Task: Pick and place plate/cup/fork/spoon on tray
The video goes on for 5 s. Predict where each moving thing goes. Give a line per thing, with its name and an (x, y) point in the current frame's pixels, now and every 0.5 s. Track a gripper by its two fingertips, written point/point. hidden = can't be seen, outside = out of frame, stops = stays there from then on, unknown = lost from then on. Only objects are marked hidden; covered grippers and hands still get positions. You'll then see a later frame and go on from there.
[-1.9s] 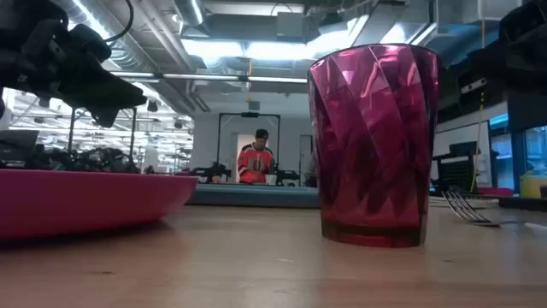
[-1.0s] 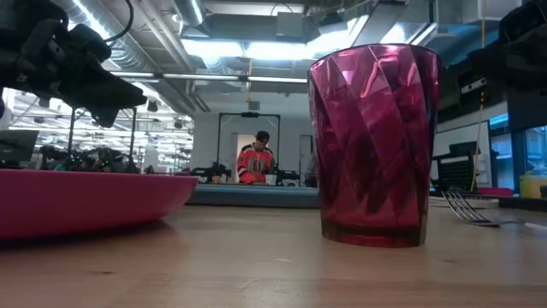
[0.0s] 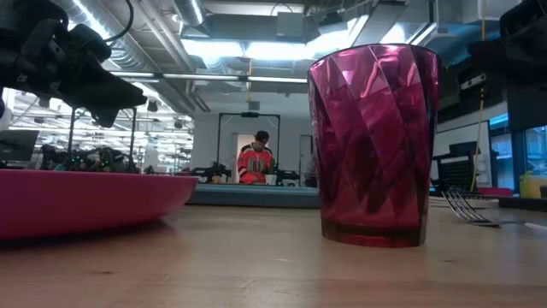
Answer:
magenta translucent cup: (373, 144) (373, 144) (373, 144) (373, 144) (373, 144) (373, 144) (373, 144) (373, 144) (373, 144) (373, 144) (430, 139)
robot's left gripper: (145, 100)/(142, 95) (145, 100)/(142, 95) (154, 51)/(154, 46) (155, 18)/(152, 11) (160, 27)/(156, 20) (160, 30)/(155, 23) (161, 38)/(156, 31) (161, 38)/(156, 31) (161, 44)/(157, 38) stops
robot's right gripper: (477, 42)/(476, 42) (482, 30)/(481, 31) outside outside outside (411, 12)/(410, 13) outside/(403, 14) outside/(406, 5) (362, 55)/(350, 63) (346, 75)/(336, 80) (338, 97)/(329, 102)

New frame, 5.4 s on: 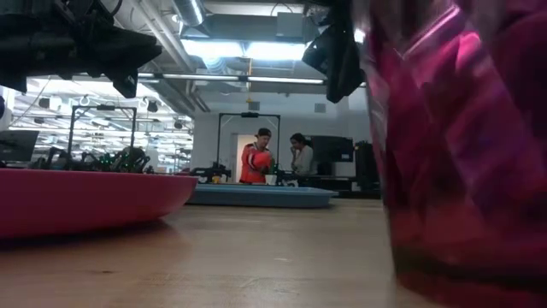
magenta translucent cup: (474, 135) (500, 137) (500, 137) (500, 137) (500, 137) (500, 137) (500, 137) (459, 113) (390, 73) (324, 35) (310, 69)
robot's left gripper: (162, 49)/(157, 43) (164, 57)/(160, 51) (164, 58)/(160, 52) (163, 58)/(160, 52) (164, 59)/(160, 53) (164, 59)/(160, 54) (164, 59)/(160, 54) (164, 60)/(160, 54) (164, 60)/(160, 55) (164, 60)/(160, 55) (166, 63)/(163, 58)
robot's right gripper: (347, 92)/(337, 98) (368, 41)/(357, 51) outside outside outside outside/(458, 22) (466, 12)/(449, 35) (460, 69)/(444, 85) (428, 82)/(428, 83) outside (300, 27)/(300, 27)

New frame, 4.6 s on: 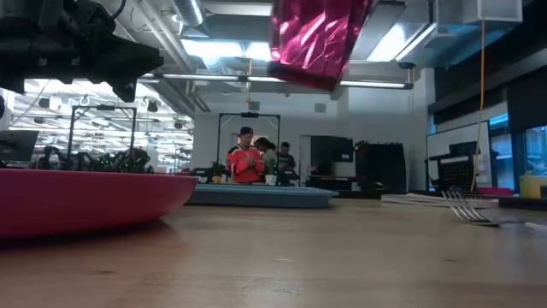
magenta translucent cup: (318, 31) (308, 79) (298, 127) (291, 166) (290, 168) stops
robot's left gripper: (164, 60)/(160, 55) (166, 64)/(164, 59) (167, 65)/(164, 59) (166, 65)/(164, 59) (166, 65)/(164, 59) (166, 71)/(164, 66) (166, 71)/(164, 66) (165, 80)/(163, 74) (166, 82)/(164, 75) (163, 84)/(160, 77) (162, 84)/(160, 78)
robot's right gripper: outside (297, 43)/(297, 43) (292, 110)/(292, 110) (297, 145)/(297, 145) (289, 146)/(292, 146) (283, 142)/(286, 142) (311, 112)/(314, 113) (377, 59)/(376, 61) (545, 168)/outside outside outside

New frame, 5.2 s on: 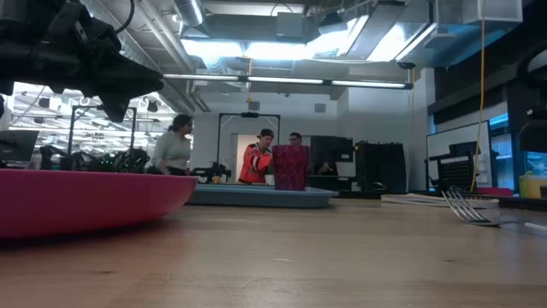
spoon with orange handle: hidden hidden hidden (363, 141) (334, 146) (303, 164) (300, 183) hidden hidden hidden hidden
robot's right gripper: outside outside (541, 182)/(541, 182) (377, 140)/(378, 140) (312, 135)/(312, 135) (292, 171)/(292, 171) (292, 179)/(292, 179) (287, 176)/(291, 177) (290, 177)/(294, 178) (298, 178)/(302, 178) (296, 173)/(300, 172)

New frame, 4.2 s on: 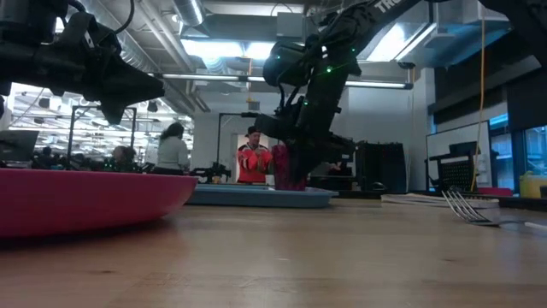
robot's right gripper: (293, 179)/(297, 179) (296, 176)/(300, 176) (299, 178)/(303, 178) (304, 189)/(308, 188) (297, 199)/(301, 199) (280, 195)/(284, 194) (298, 160)/(302, 159) (418, 133)/(425, 134) (537, 218)/outside (521, 221)/(533, 220) (526, 218)/(537, 217)

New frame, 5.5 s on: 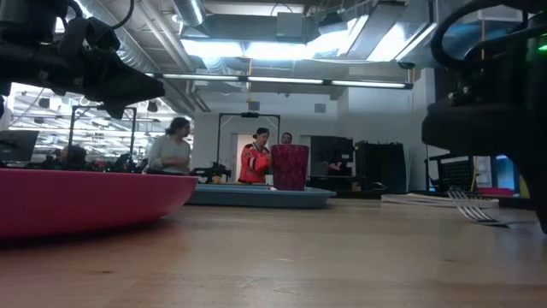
fork with orange handle: (517, 220) (507, 220) (439, 184) (328, 150) (298, 168) (299, 180) (299, 183) (299, 189) stops
robot's left gripper: (165, 91)/(164, 87) (165, 91)/(164, 86) (165, 90)/(164, 85) (165, 90)/(164, 85) (165, 91)/(164, 87) (165, 91)/(164, 86) (165, 91)/(164, 86) (165, 91)/(164, 86) (165, 91)/(164, 87) (166, 92)/(167, 88) (167, 73)/(168, 69)
robot's right gripper: outside (541, 247)/(545, 248) (420, 186)/(420, 186) (305, 148)/(305, 148) (296, 170)/(296, 170) (299, 180)/(300, 180) (300, 182)/(305, 183) (289, 179)/(300, 182) (319, 131)/(329, 131) (368, 88)/(373, 81) (390, 86)/(397, 81)

